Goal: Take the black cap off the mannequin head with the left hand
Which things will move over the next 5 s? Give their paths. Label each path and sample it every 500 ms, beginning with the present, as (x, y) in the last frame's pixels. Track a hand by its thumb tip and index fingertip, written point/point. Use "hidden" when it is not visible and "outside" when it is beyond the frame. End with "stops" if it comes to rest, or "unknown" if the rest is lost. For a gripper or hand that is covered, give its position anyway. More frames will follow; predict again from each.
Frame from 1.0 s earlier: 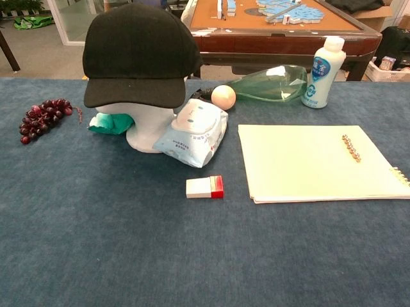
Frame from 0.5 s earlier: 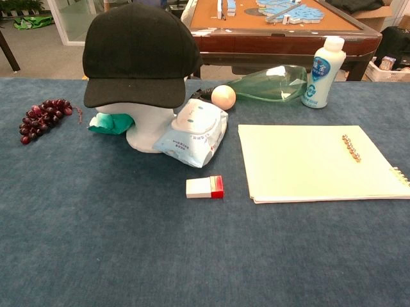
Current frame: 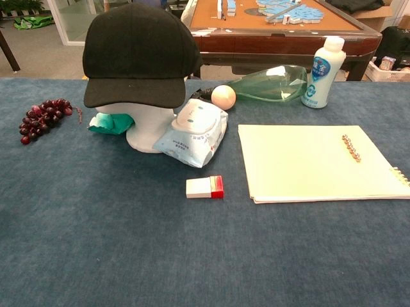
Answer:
black baseball cap: (140, 56) (140, 56) (140, 56) (140, 56) (141, 53) (141, 51) (142, 47) (141, 44) (138, 32) (136, 19) (136, 12)
left robot hand: outside (41, 139)/(47, 109) (82, 127)/(85, 99) (101, 119)/(102, 91) (111, 107)/(107, 79) (105, 102)/(105, 70) (101, 82)/(104, 67) (97, 67)/(100, 57) (94, 28)/(94, 19) (97, 1)/(96, 0) outside

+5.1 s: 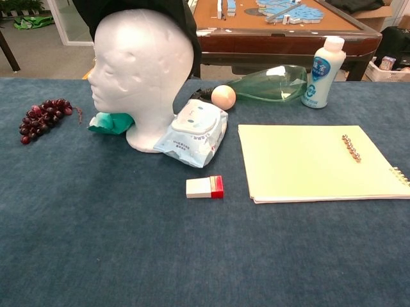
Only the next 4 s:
black baseball cap: (136, 10) (125, 5) (93, 4) (38, 19) (30, 67) (27, 103) (19, 126) (12, 156) (9, 169)

